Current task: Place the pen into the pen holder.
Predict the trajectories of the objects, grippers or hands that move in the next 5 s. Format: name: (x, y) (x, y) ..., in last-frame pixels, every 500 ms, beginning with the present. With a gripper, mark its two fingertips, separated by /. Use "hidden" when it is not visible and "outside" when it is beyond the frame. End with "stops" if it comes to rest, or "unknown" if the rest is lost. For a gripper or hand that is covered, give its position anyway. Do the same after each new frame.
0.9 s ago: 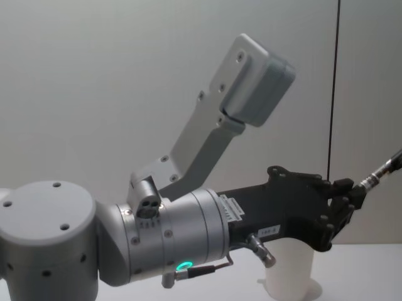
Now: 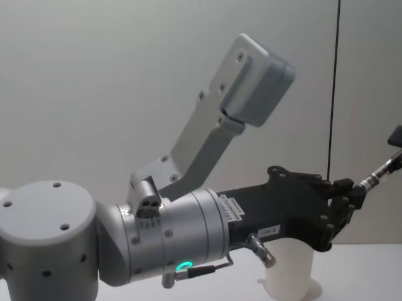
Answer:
black and silver pen: (371, 181) (371, 181) (371, 181) (371, 181) (371, 181) (372, 178) (374, 172) (375, 169) (375, 159) (374, 149) (355, 146)
left gripper: (350, 184)/(362, 191) (350, 184)/(362, 191) (350, 184)/(362, 191) (350, 184)/(362, 191) (350, 184)/(362, 191) (350, 181)/(366, 192) (342, 175)/(379, 205) (332, 168)/(389, 214) stops
right gripper: (390, 139)/(401, 161) (390, 129)/(401, 153) (390, 125)/(401, 149) (390, 130)/(401, 152) (394, 138)/(401, 154) (400, 139)/(401, 147) (401, 135)/(401, 142) outside outside (392, 110)/(399, 115) (366, 113)/(373, 116)

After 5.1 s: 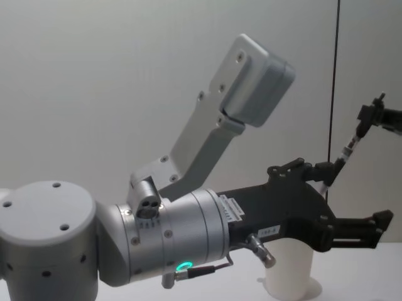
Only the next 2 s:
black and silver pen: (352, 145) (329, 157) (315, 171) (307, 179) hidden
right gripper: (361, 114)/(368, 117) (336, 127)/(343, 129) (321, 140)/(327, 142) (306, 154)/(314, 160) (297, 161)/(308, 172)

